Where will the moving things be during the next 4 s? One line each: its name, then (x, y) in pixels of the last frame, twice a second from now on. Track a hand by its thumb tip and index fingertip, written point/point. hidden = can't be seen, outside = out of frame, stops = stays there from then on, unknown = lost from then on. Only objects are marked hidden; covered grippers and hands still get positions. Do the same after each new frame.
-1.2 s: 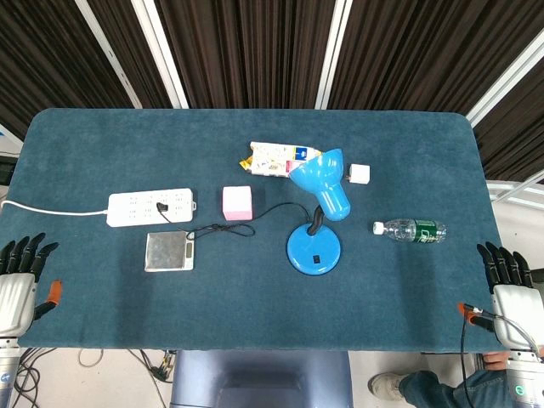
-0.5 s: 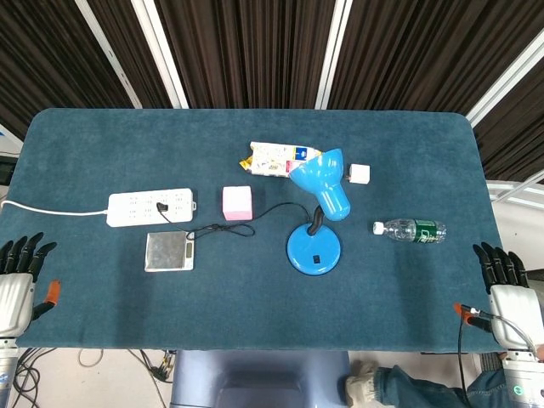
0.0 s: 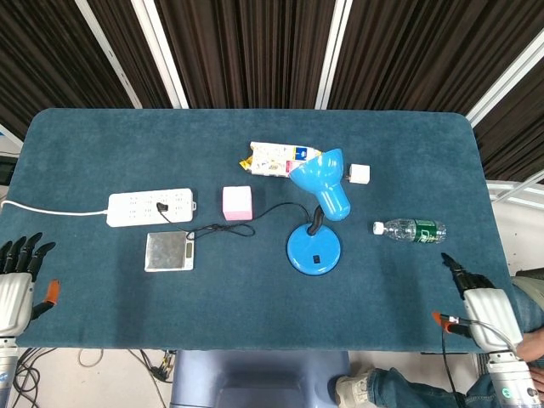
right robot hand: (434, 313)/(442, 253) (391, 298)/(385, 252) (350, 287)/(338, 252) (335, 288)/(322, 253) (332, 292)/(317, 258) (331, 294)/(316, 259) (332, 296)/(316, 260) (363, 299)/(354, 253) (402, 301)/(402, 244)
human hand on the right: (513, 350)/(508, 360) (507, 352)/(501, 360) (504, 353)/(500, 360) (501, 352)/(499, 359) (508, 353)/(507, 359) (503, 352)/(501, 359) (506, 353)/(505, 359) (505, 353)/(503, 359) (502, 353)/(499, 360)

